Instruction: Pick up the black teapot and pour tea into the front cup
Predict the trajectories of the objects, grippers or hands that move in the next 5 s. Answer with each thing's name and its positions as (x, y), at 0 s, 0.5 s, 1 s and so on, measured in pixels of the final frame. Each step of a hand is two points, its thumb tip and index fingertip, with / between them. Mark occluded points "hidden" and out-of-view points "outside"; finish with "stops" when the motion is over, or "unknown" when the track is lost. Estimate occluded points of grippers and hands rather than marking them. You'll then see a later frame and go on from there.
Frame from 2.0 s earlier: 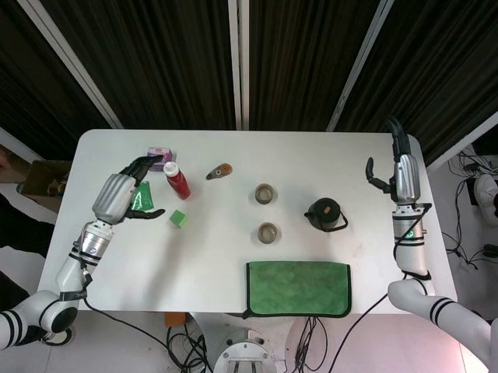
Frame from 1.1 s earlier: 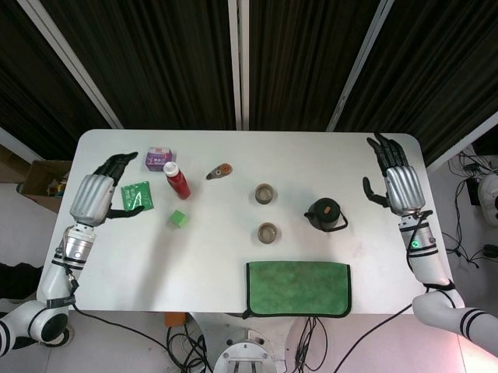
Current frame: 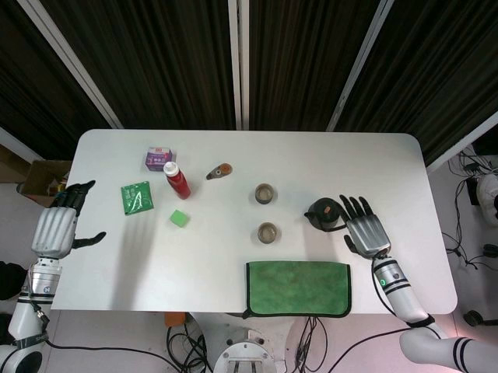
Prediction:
left hand: (106, 233)/(95, 181) (107, 232)/(96, 180) (107, 233)/(96, 181) (112, 235)/(105, 183) (116, 234)/(110, 183) (119, 235)/(114, 184) stops
right hand: (345, 235)/(333, 201) (330, 231)/(316, 197) (325, 222)/(312, 186) (324, 213)/(310, 175) (324, 208)/(307, 172) (335, 225)/(315, 183) (332, 228)/(317, 198) (332, 229)/(321, 203) (333, 230)/(323, 205) stops

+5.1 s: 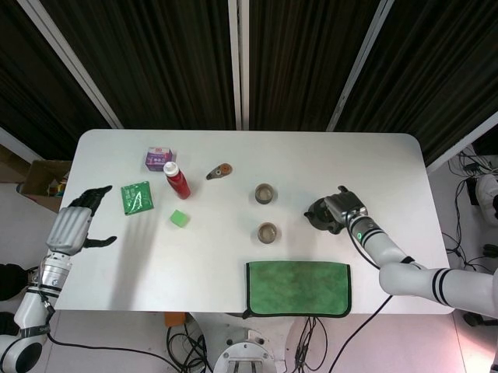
black teapot: (325, 214) (325, 214) (324, 214) (324, 214) (321, 219) (321, 220) (321, 218) (321, 217) (319, 217) (315, 217) (306, 213)
right hand: (329, 228)/(323, 207) (329, 225)/(323, 206) (327, 219)/(324, 206) (320, 215)/(324, 205) (322, 217)/(321, 204) (323, 217)/(322, 204) (324, 217)/(324, 203) (323, 216)/(324, 203) (315, 211)/(322, 203) (309, 209)/(317, 202) (296, 206)/(304, 199)

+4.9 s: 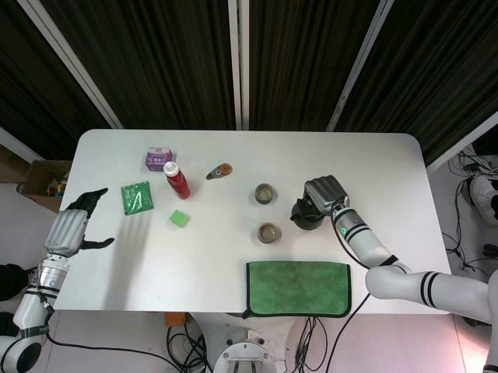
black teapot: (308, 213) (297, 211) (291, 212) (287, 211) (285, 209) stops
right hand: (300, 206)/(307, 199) (284, 208)/(290, 199) (275, 211)/(282, 201) (271, 212)/(277, 201) (267, 212)/(272, 202) stops

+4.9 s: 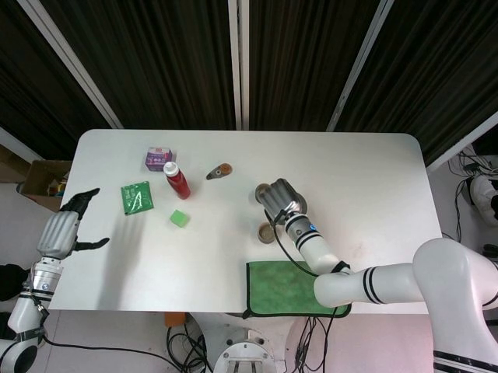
black teapot: (289, 207) (286, 207) (282, 209) (291, 210) (307, 210) (314, 211) (315, 211) (317, 211) (318, 211) stops
right hand: (267, 215)/(270, 204) (266, 214)/(269, 203) (265, 210)/(271, 200) (284, 205)/(289, 196) (304, 207)/(310, 196) (308, 204)/(317, 197) stops

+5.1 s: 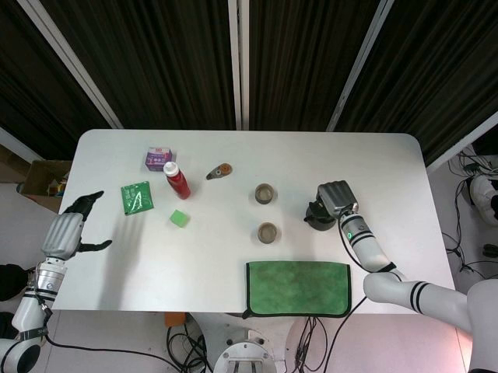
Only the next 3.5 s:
left hand: (112, 240)/(103, 191) (111, 241)/(103, 191) (111, 241)/(103, 192) (111, 241)/(103, 192) (111, 241)/(103, 192) (111, 241)/(103, 192) (105, 239)/(96, 190) (95, 240)/(83, 190)
right hand: (310, 206)/(318, 200) (310, 207)/(318, 200) (310, 211)/(318, 200) (310, 212)/(318, 198) (302, 213)/(316, 194) (300, 211)/(315, 187) (303, 202)/(314, 158) (376, 225)/(409, 178)

